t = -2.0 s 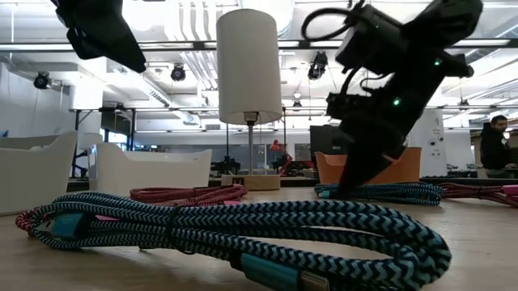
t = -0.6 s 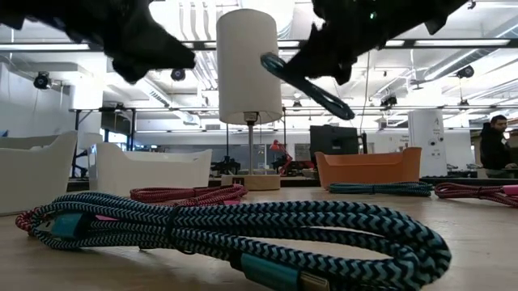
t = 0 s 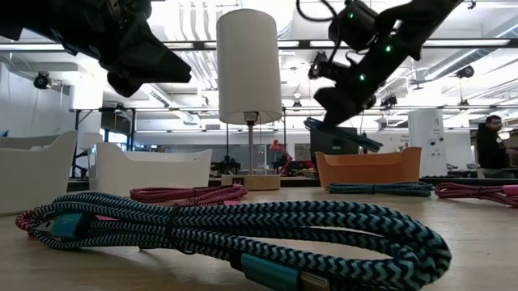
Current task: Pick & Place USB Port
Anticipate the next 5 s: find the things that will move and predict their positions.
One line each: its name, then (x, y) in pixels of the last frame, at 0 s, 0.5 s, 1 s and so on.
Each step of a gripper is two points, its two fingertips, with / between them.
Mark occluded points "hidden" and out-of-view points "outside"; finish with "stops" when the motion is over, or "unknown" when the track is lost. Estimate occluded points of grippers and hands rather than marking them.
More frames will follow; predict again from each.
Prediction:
blue braided USB cable: (343, 135) (364, 146) hidden hidden hidden hidden hidden hidden hidden hidden hidden
blue braided USB cable: (380, 189) (380, 189) (380, 189) (380, 189) (380, 189) (380, 189) (380, 189) (378, 189) (377, 184) (372, 156) (365, 123)
robot's right gripper: (322, 130)/(322, 130) (343, 145)/(344, 144) (347, 151)/(351, 150) (337, 153)/(342, 152) (335, 141)/(339, 142) (350, 167)/(353, 167) (358, 192)/(362, 189) (360, 194)/(361, 193) (361, 191)/(362, 190) (346, 146)/(347, 146) (350, 119)/(351, 119)

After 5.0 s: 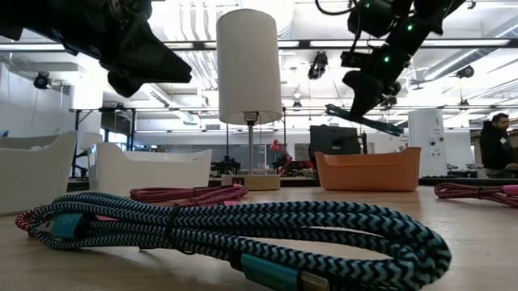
blue braided USB cable: (364, 120) (366, 151) hidden hidden hidden hidden hidden hidden hidden hidden hidden
robot's left gripper: (188, 75)/(189, 69) (188, 75)/(189, 69) (188, 75)/(189, 69) (189, 75)/(189, 70) (189, 75)/(189, 70) (187, 71)/(187, 64) (178, 30)/(169, 16) (180, 95)/(163, 82) (152, 167)/(92, 150) (138, 229)/(72, 228) (116, 224)/(110, 224)
robot's right gripper: (351, 120)/(351, 120) (358, 153)/(358, 153) (363, 175)/(363, 174) (367, 186)/(368, 185) (368, 182)/(370, 178) (347, 147)/(351, 147) (338, 129)/(340, 130) (340, 129)/(342, 129) (339, 128)/(341, 129) (333, 127)/(336, 128) (331, 126)/(334, 127)

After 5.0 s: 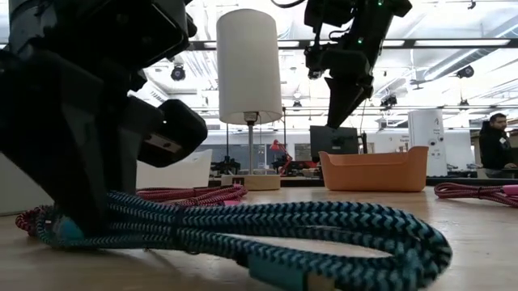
blue braided USB cable: (244, 240) (270, 127) (282, 133) (293, 130) (304, 112) (306, 108) (312, 115) (325, 127) (335, 130) (345, 133) (376, 141)
robot's left gripper: (116, 227)/(109, 227) (182, 144)/(179, 143) (220, 157)/(220, 157) (266, 121)/(266, 121) (275, 109)/(275, 109) (275, 109)/(276, 109) (275, 109)/(276, 109) (268, 114)/(269, 115) (258, 122)/(259, 123) (253, 126)/(254, 127) (253, 126)/(254, 127)
robot's right gripper: (331, 126)/(334, 127) (318, 115)/(319, 117) (316, 100)/(315, 106) (318, 104)/(316, 109) (321, 113)/(319, 118) (321, 117)/(321, 118) (325, 124)/(325, 124) (335, 136)/(335, 136) (351, 146)/(352, 145) (354, 137)/(354, 136) (394, 136)/(394, 136)

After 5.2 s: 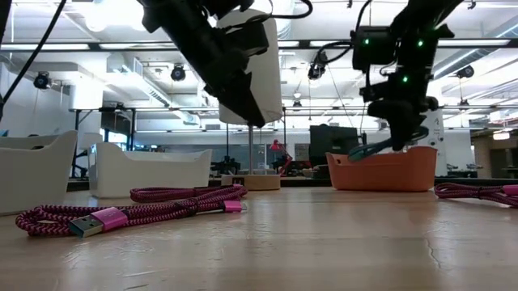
blue braided USB cable: (388, 145) (384, 164) hidden hidden hidden hidden hidden hidden hidden hidden hidden
pink braided USB cable: (188, 194) (188, 194) (188, 194) (188, 194) (188, 194) (188, 194) (186, 194) (182, 193) (181, 193) (186, 187) (196, 171)
robot's left gripper: (258, 122)/(259, 123) (261, 120)/(262, 120) (261, 120)/(262, 120) (261, 120)/(263, 120) (224, 142)/(226, 142) (200, 174)/(201, 176) (194, 192)/(194, 194) (207, 181)/(207, 183) (195, 184)/(195, 192) (194, 190)/(194, 193) (211, 178)/(211, 179)
robot's right gripper: (397, 149)/(398, 149) (388, 167)/(389, 166) (387, 174)/(390, 172) (378, 154)/(384, 151) (364, 124)/(370, 126) (352, 119)/(356, 122) (339, 121)/(342, 124) (327, 136)/(329, 138) (321, 136)/(323, 138) (316, 132)/(318, 134) (316, 133)/(318, 134)

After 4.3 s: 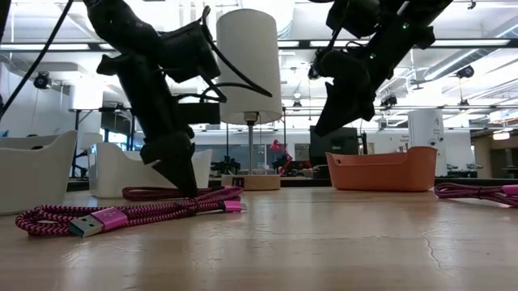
pink braided USB cable: (181, 193) (192, 177) (203, 161) (189, 141) (163, 135) (151, 148) hidden hidden hidden hidden hidden
robot's left gripper: (194, 187)/(194, 194) (198, 189)/(198, 190) (218, 159)/(219, 160) (199, 142)/(199, 143) (177, 120)/(177, 121) (157, 145)/(157, 146) (156, 168)/(156, 169) (153, 177)/(154, 179) (169, 164)/(171, 166) (190, 141)/(193, 141) (197, 136)/(200, 133)
robot's right gripper: (317, 133)/(319, 135) (316, 132)/(318, 134) (322, 140)/(324, 142) (323, 142)/(325, 143) (321, 140)/(323, 141) stops

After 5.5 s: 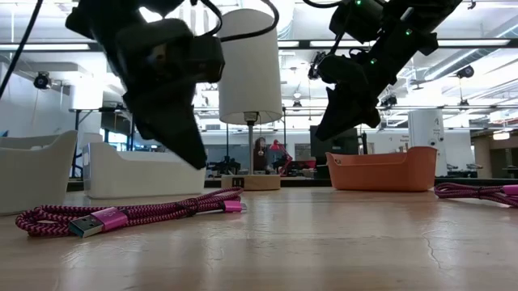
pink braided USB cable: (131, 213) (132, 215) (143, 213) (162, 189) (170, 158) (167, 129) (145, 132) (139, 161) hidden hidden hidden
robot's left gripper: (201, 162)/(202, 158) (160, 200)/(157, 198) (157, 228)/(155, 227) (168, 212)/(168, 212) (180, 139)/(180, 139) (175, 118)/(175, 118) (147, 122)/(147, 122) (136, 152)/(136, 152) (135, 165)/(135, 165) stops
robot's right gripper: (318, 137)/(320, 139) (318, 137)/(319, 139) (318, 137)/(320, 139) (320, 140)/(322, 142) (322, 143)/(324, 144) stops

